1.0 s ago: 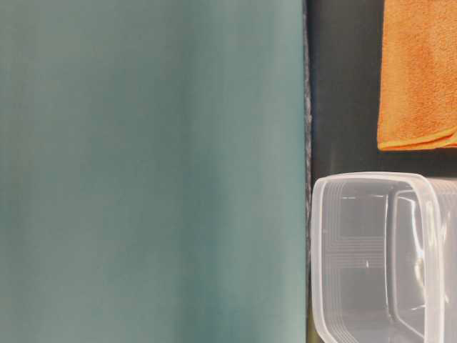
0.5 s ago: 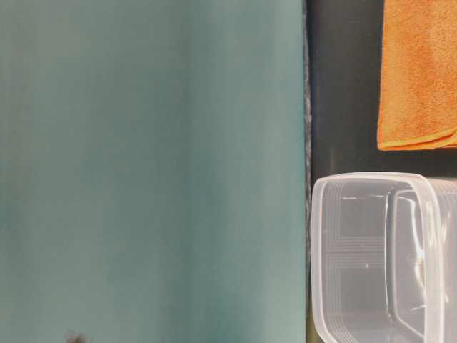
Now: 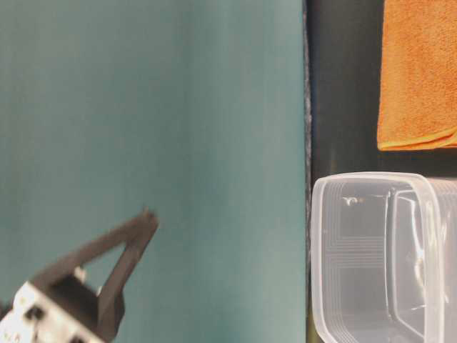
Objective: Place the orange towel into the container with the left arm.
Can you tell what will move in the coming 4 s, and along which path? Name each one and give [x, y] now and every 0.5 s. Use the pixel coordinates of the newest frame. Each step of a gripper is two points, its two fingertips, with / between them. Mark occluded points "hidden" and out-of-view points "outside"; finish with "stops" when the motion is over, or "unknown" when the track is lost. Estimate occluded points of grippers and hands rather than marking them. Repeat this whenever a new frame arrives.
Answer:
orange towel: [420, 74] [420, 74] [420, 74] [420, 73] [399, 66] [297, 77] [253, 226] [285, 275] [288, 275]
black robot gripper: [156, 218]/[146, 210] [251, 123]/[244, 114] [381, 69]/[376, 60] [449, 50]/[446, 40] [421, 38]/[420, 32] [262, 48]/[256, 42] [231, 230]/[227, 224] [265, 276]/[261, 270] [268, 276]/[265, 269]

